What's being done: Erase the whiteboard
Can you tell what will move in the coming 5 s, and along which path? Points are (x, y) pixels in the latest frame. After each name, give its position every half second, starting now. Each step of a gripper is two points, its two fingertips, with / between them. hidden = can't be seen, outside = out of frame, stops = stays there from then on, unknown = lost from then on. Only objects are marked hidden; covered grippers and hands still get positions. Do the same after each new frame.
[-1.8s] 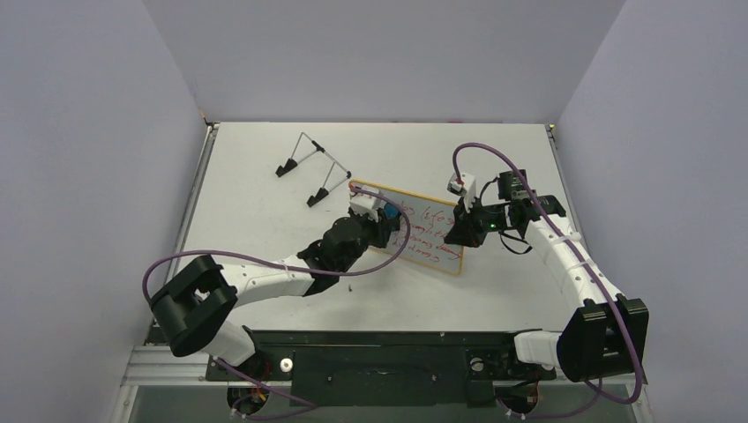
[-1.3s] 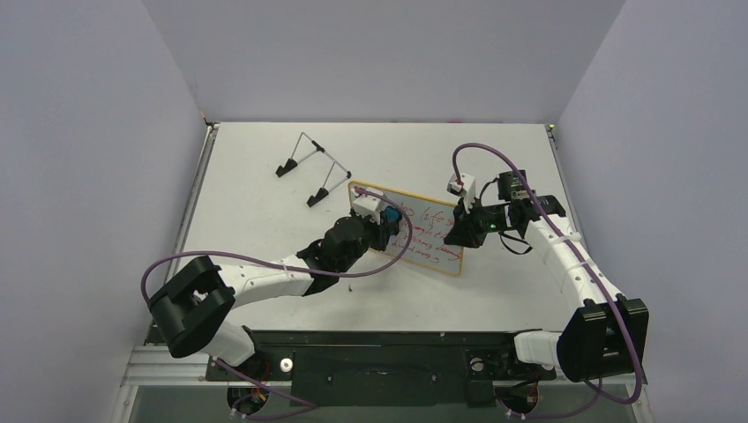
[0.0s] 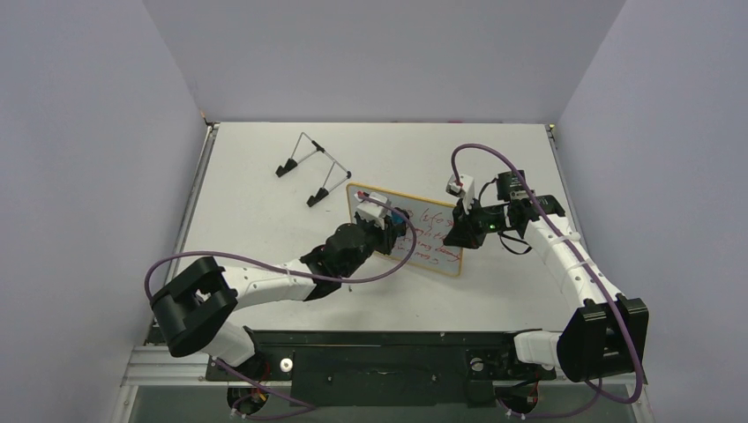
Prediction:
blue eraser: (397, 220) (399, 211) (391, 217) (404, 221) (404, 229) (404, 230) (406, 227) (411, 220) (423, 222) (424, 227) (417, 227)
robot's left gripper: (395, 220)/(401, 222) (400, 208)/(406, 211) (386, 222)/(393, 224) (400, 222)/(406, 225) (399, 228)/(406, 230) (403, 216)/(410, 218) (401, 223)/(408, 225) (405, 223)/(411, 225) (416, 221)/(422, 224) (403, 226)/(409, 229) (407, 228)/(414, 231)

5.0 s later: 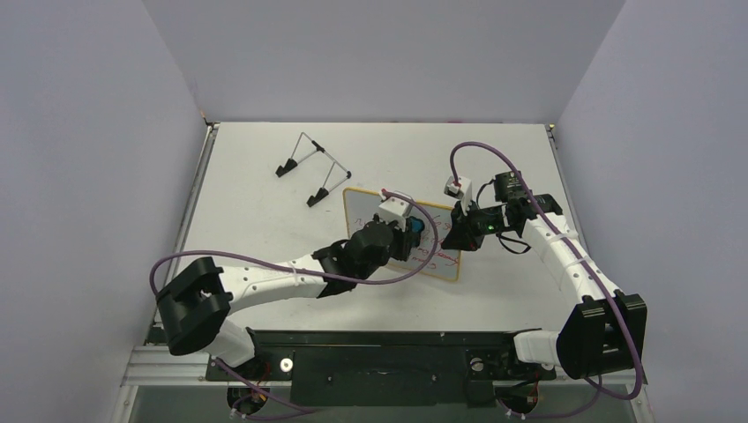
blue eraser: (416, 227) (411, 221) (410, 219) (411, 219) (413, 222) (417, 221) (420, 219) (423, 215) (387, 202) (343, 195) (328, 199)
robot's left gripper: (409, 229)/(415, 232) (406, 224)/(412, 227) (409, 224)/(416, 227) (400, 219)/(407, 221) (407, 225)/(414, 227) (392, 214)/(398, 215) (408, 227)/(414, 230) (425, 212)/(432, 215) (394, 212)/(400, 214) (329, 198)/(335, 197) (323, 206)/(330, 206)

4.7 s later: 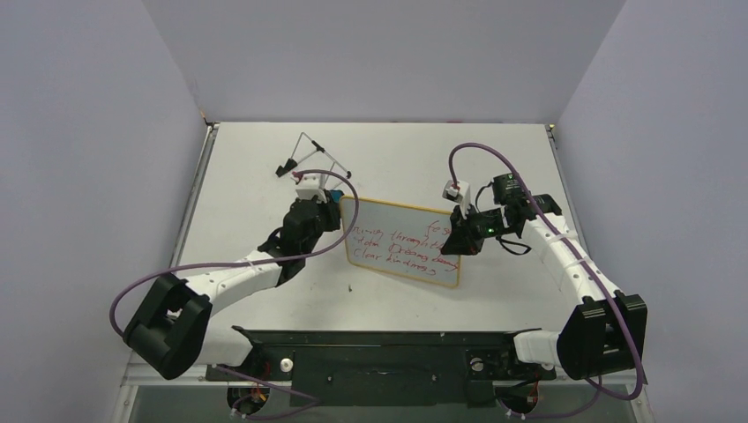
blue eraser: (334, 197) (324, 201) (409, 229) (427, 227) (430, 226) (436, 225) (428, 228) (433, 220) (438, 226) (434, 222) (437, 228)
robot's left gripper: (334, 204)/(340, 204) (320, 203)/(327, 203) (408, 235)/(414, 238) (422, 227)/(428, 230) (425, 226)/(432, 229) (433, 222)/(439, 225) (424, 232)/(430, 234) (427, 221)/(434, 224) (436, 230)/(443, 233) (421, 221)/(427, 224) (431, 230)/(438, 233)

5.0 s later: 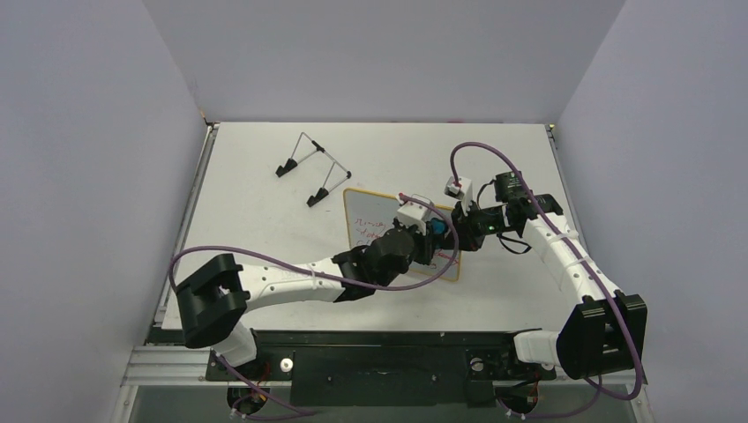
blue eraser: (437, 228) (419, 228) (435, 223) (410, 215) (385, 206) (409, 214) (409, 217) (380, 220) (374, 244) (362, 266) (338, 281)
robot's left gripper: (432, 230)/(438, 233) (413, 231)/(420, 233) (428, 226)/(435, 229) (411, 224)/(417, 227) (386, 215)/(392, 217) (386, 216)/(392, 218) (426, 226)/(432, 229) (371, 221)/(377, 222) (369, 226)/(374, 228) (360, 276)/(365, 278) (336, 286)/(343, 287)

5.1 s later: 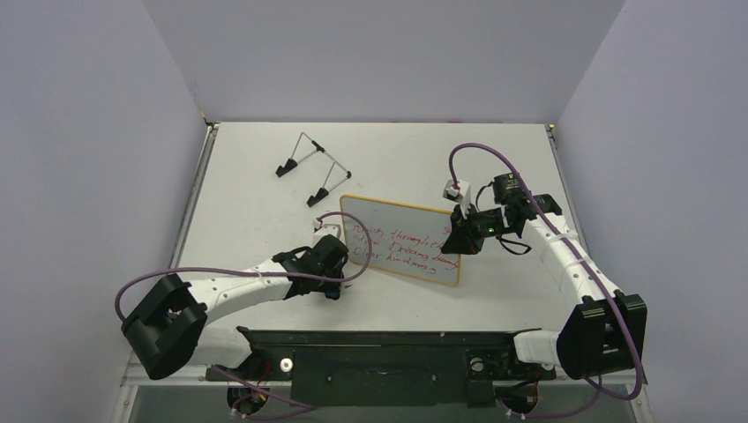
yellow-framed whiteboard: (401, 240) (401, 240) (396, 242) (395, 237) (395, 231) (394, 226) (395, 231) (396, 236) (405, 240) (408, 235) (405, 218)
robot's left gripper: (325, 282)/(336, 283) (315, 272)/(333, 272) (350, 214)/(366, 232) (390, 200)/(393, 225) (396, 223)/(395, 225) (391, 213)/(391, 215) (387, 214)/(387, 217) (390, 219)/(390, 221) (368, 170)/(374, 184) (308, 223)/(321, 228) (299, 272)/(314, 267)
robot's right gripper: (442, 250)/(443, 248) (442, 250)/(443, 248) (437, 247)/(437, 246) (440, 243)/(440, 241) (441, 240)/(442, 238) (446, 250)/(450, 223) (445, 258)/(440, 238) (440, 249)/(439, 246) (452, 248)/(452, 245) (459, 251)/(459, 249) (444, 235)/(444, 234)

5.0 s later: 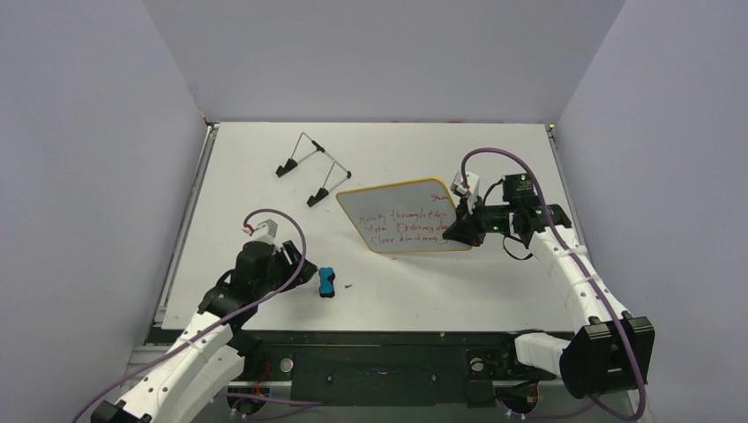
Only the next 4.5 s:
blue eraser: (326, 282) (326, 282) (325, 282) (324, 283) (326, 283) (354, 268) (406, 222) (432, 198) (437, 195) (438, 195)
robot's left gripper: (300, 273)/(315, 268) (321, 275)/(335, 273) (317, 273)/(335, 271) (314, 276)/(330, 276) (321, 279)/(328, 279) (348, 267)/(354, 268) (413, 227)/(419, 230) (430, 194)/(438, 196) stops

